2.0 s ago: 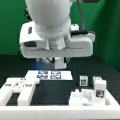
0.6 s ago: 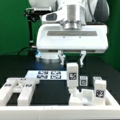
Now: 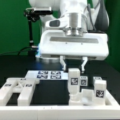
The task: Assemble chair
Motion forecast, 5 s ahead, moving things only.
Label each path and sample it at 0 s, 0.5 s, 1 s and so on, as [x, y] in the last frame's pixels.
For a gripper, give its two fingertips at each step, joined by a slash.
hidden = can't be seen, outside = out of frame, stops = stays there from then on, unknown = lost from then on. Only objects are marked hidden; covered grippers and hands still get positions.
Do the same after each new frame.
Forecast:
white chair leg: [74, 82] [74, 83] [75, 84] [76, 85] [76, 84] [78, 85] [77, 87] [76, 89] stops
white chair seat: [87, 99] [87, 99] [86, 99] [84, 98] [84, 98] [85, 98] [81, 98] [78, 97] stops
white chair leg: [100, 93] [100, 93] [100, 91] [98, 88] [98, 88] [99, 88] [95, 87] [92, 86] stops
gripper: [69, 72]/[79, 72] [72, 73]/[82, 73] [69, 73]/[80, 74] [70, 74]/[81, 74] [71, 73]/[81, 74] [73, 74]/[83, 75] [71, 79]/[81, 79] [68, 79]/[83, 80] [64, 79]/[87, 80] [65, 75]/[88, 74] [68, 80]/[91, 79]

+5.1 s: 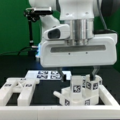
white chair leg: [76, 89] [75, 89] [73, 90] [72, 90] [72, 91] [72, 91] [71, 91] [74, 91] [78, 92] stops
white chair seat: [78, 97] [78, 98] [78, 98] [78, 98] [78, 99] [78, 99] [78, 99] [82, 99] [88, 100] [89, 100] [89, 100]
white chair leg: [92, 86] [92, 86] [92, 87] [91, 87] [92, 89] [92, 89] [92, 89] [96, 91] [102, 93] [103, 93] [103, 93]
gripper: [66, 82]/[90, 81] [70, 82]/[84, 82] [71, 83]/[79, 84] [72, 83]/[75, 85] [67, 82]/[86, 85] [65, 84]/[89, 84] [62, 85]/[81, 86] [66, 84]/[74, 86] [75, 84]/[77, 87] [70, 85]/[85, 89] [70, 86]/[92, 89]

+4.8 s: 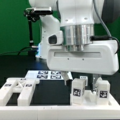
white chair leg: [78, 91] [78, 91] [79, 92] [80, 92] [80, 92] [80, 92] [82, 92] [83, 92] [83, 92] [82, 93] [82, 93]
white chair seat: [89, 100] [89, 100] [90, 99] [91, 99] [91, 99] [91, 99] [91, 99] stops
white chair leg: [103, 93] [103, 93] [104, 92] [105, 92] [105, 92] [105, 92] [106, 92] stops
gripper: [71, 86]/[92, 89] [75, 87]/[87, 88] [81, 86]/[84, 89] [83, 86]/[84, 90] [72, 86]/[90, 90] [70, 87]/[93, 88] [76, 87]/[86, 88] [82, 85]/[84, 88] [84, 85]/[84, 88] [78, 85]/[92, 90] [72, 86]/[94, 89]

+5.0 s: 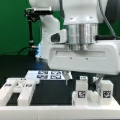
white chair leg: [82, 93] [81, 93] [81, 93] [81, 93] [80, 92] [79, 92] stops
white chair leg: [106, 93] [106, 93] [106, 93] [106, 93] [105, 93] [104, 93] stops
gripper: [72, 86]/[94, 89] [75, 87]/[89, 89] [80, 86]/[86, 89] [83, 86]/[83, 90] [82, 80]/[84, 87] [82, 71]/[85, 76] [82, 68]/[93, 72] [77, 70]/[96, 72] [68, 78]/[91, 77] [65, 83]/[87, 83] [60, 99]/[82, 100]

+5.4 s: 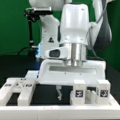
white chair leg: [79, 93] [79, 92] [79, 92] [62, 77] [56, 66] [57, 73] [55, 80] [54, 86] [51, 89] [50, 92] [51, 93]
white chair seat: [89, 100] [89, 100] [89, 100] [70, 86] [66, 70] [64, 70] [63, 73] [62, 76] [60, 78] [60, 80] [62, 80]
white chair leg: [103, 92] [103, 92] [103, 92] [84, 78] [79, 66] [78, 73] [77, 80] [75, 86] [72, 89] [70, 92] [72, 93]
gripper: [63, 101]/[79, 102] [70, 101]/[72, 101] [70, 101]/[71, 101] [53, 86]/[54, 86] [48, 68]/[49, 68] [49, 68]/[50, 68] [49, 75]/[50, 75] [46, 75]/[47, 75] [44, 79]/[45, 79] [44, 79]/[45, 79] [37, 80]/[51, 81]

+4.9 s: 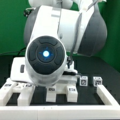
white chair backrest: [18, 91] [18, 91] [18, 91] [18, 91] [18, 91] [18, 91] [18, 91] [18, 91] [18, 91] [16, 90] [15, 82]
gripper: [37, 80]/[51, 81] [35, 80]/[53, 81] [34, 80]/[53, 81] [30, 80]/[51, 81] [18, 72]/[41, 72] [16, 71]/[38, 73] [12, 78]/[34, 77] [12, 88]/[33, 88] [15, 94]/[36, 93] [20, 94]/[30, 94] [21, 94]/[30, 94]

